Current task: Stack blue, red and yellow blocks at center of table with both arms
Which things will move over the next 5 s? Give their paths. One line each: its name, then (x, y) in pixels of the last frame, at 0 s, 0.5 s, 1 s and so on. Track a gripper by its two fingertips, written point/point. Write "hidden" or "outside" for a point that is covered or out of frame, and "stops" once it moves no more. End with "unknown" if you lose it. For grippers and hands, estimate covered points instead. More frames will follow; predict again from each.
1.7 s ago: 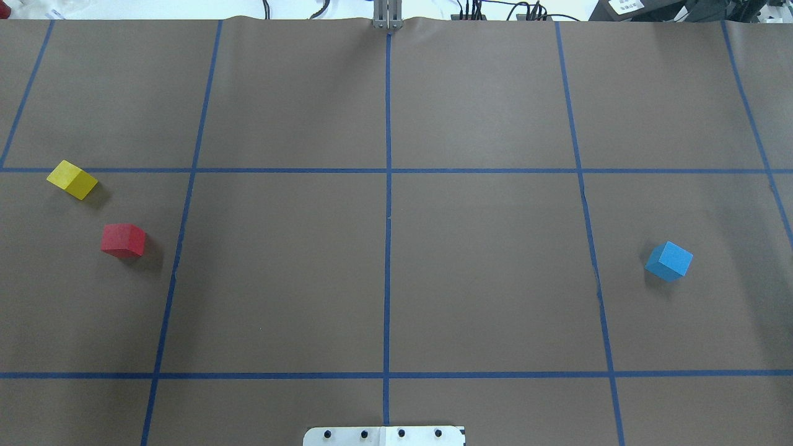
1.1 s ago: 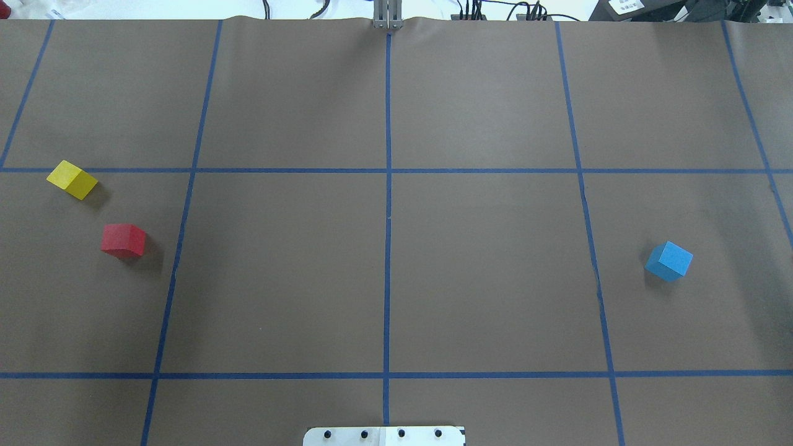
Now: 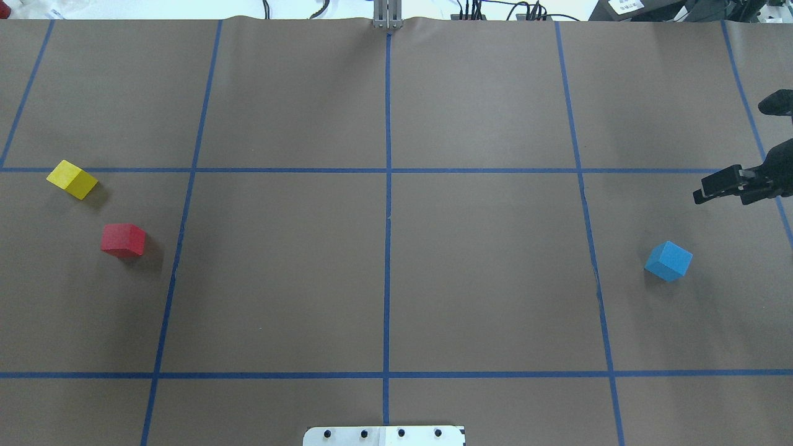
blue block: (669, 261) (669, 261) (669, 262) (666, 263) (652, 262) (571, 222) (481, 194) (407, 204) (390, 225) stops
robot's right gripper: (697, 199)/(741, 200) (662, 242)/(707, 254) (657, 252)/(702, 268) (647, 250)/(690, 267) (635, 259)/(662, 265) (566, 222)/(591, 220) (465, 190)/(492, 189) (386, 202)/(412, 202) (375, 226)/(401, 226) (370, 205)/(415, 204) (443, 117)/(490, 116)

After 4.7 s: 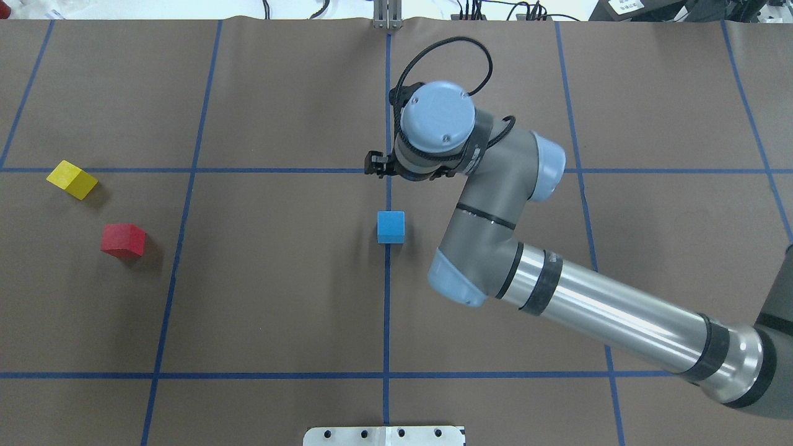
red block: (124, 240) (124, 240) (124, 240) (124, 240) (124, 241) (127, 240) (141, 231) (219, 203) (328, 198) (385, 211) (389, 215)
robot's left gripper: outside outside (41, 193)/(88, 193) (100, 241)/(145, 241) (104, 248)/(150, 250) (106, 248)/(147, 253) (127, 243)/(153, 247) (204, 209)/(232, 213) (323, 203)/(351, 207) (376, 222)/(403, 227) (377, 225)/(404, 230)
robot's right gripper: (385, 171)/(432, 172) (507, 96)/(553, 91) (681, 91)/(723, 77) (750, 114)/(788, 95) stops

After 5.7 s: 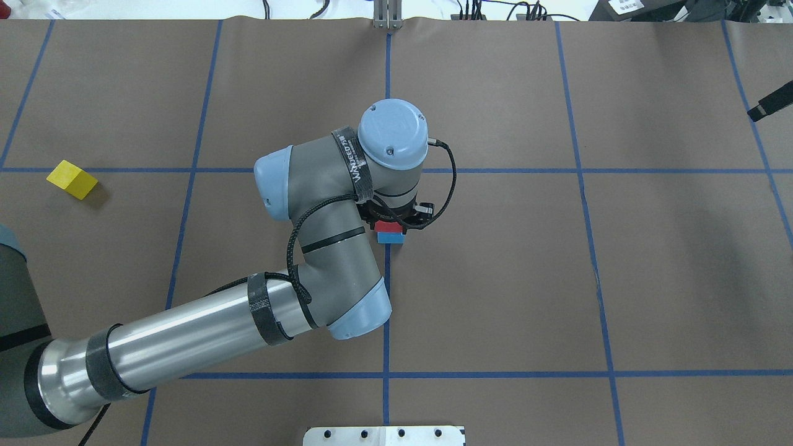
robot's left gripper: (376, 225)/(404, 230) (377, 226)/(405, 229) (378, 226)/(406, 230) (378, 225)/(406, 229) (378, 225)/(407, 229) (364, 212)/(412, 218) (261, 170)/(308, 181) (106, 142)/(148, 161) (63, 154)/(97, 176) (58, 166)/(88, 188) (54, 172)/(85, 193)

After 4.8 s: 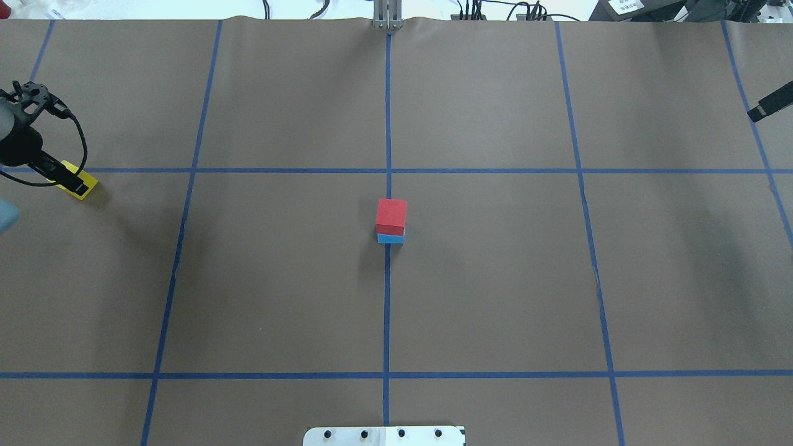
yellow block: (74, 180) (75, 180) (79, 180) (108, 165) (184, 144) (277, 145) (362, 186) (388, 209) stops
robot's left gripper: (55, 171)/(85, 192) (54, 173)/(85, 193) (62, 177)/(86, 193) (85, 160)/(103, 170) (142, 122)/(167, 125) (272, 152)/(301, 150) (359, 196)/(390, 196) (375, 214)/(405, 215) stops

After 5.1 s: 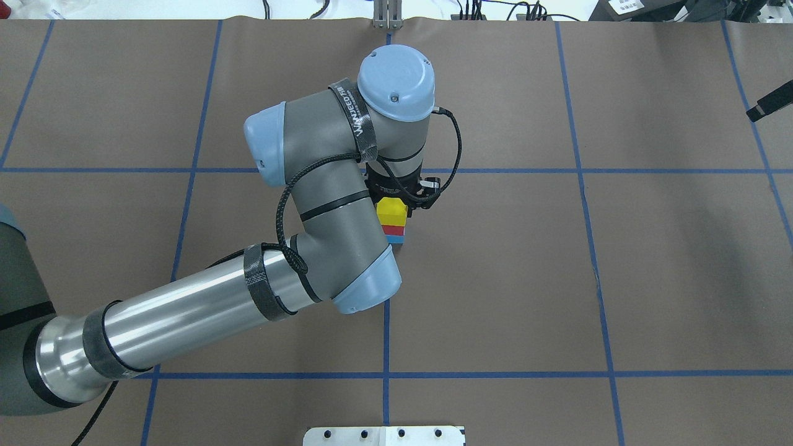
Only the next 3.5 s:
robot's left gripper: (377, 210)/(408, 213) (353, 182)/(406, 186) (180, 135)/(230, 149) outside outside outside outside outside
robot's right gripper: (753, 117)/(792, 99) (753, 117)/(792, 99) (753, 116)/outside (760, 121)/outside (770, 122)/outside outside outside outside

